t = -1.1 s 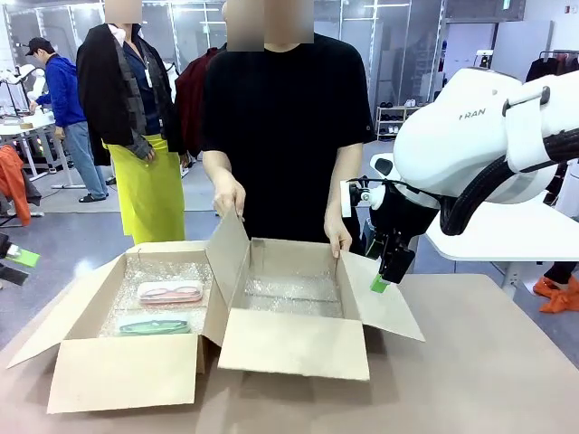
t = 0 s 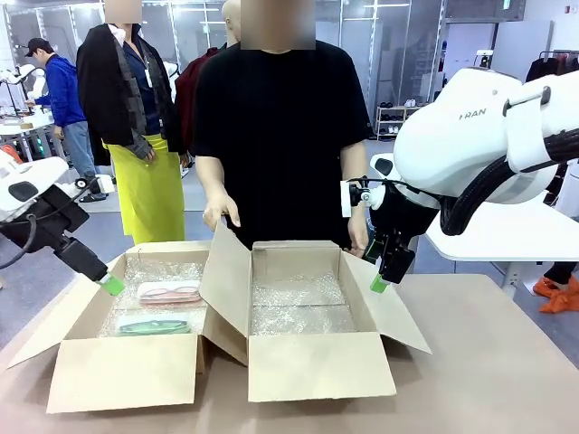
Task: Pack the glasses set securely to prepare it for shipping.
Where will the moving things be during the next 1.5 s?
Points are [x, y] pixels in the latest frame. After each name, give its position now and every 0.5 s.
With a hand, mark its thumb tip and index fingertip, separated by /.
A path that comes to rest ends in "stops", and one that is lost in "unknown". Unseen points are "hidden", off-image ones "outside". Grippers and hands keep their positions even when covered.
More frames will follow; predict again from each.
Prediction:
hand on the left: [239, 226]/[216, 231] [233, 230]/[216, 234] [261, 231]/[262, 240] [252, 254]/[244, 264]
hand on the right: [356, 250]/[358, 258] [369, 241]/[360, 252] [364, 254]/[369, 259] [370, 244]/[375, 254]

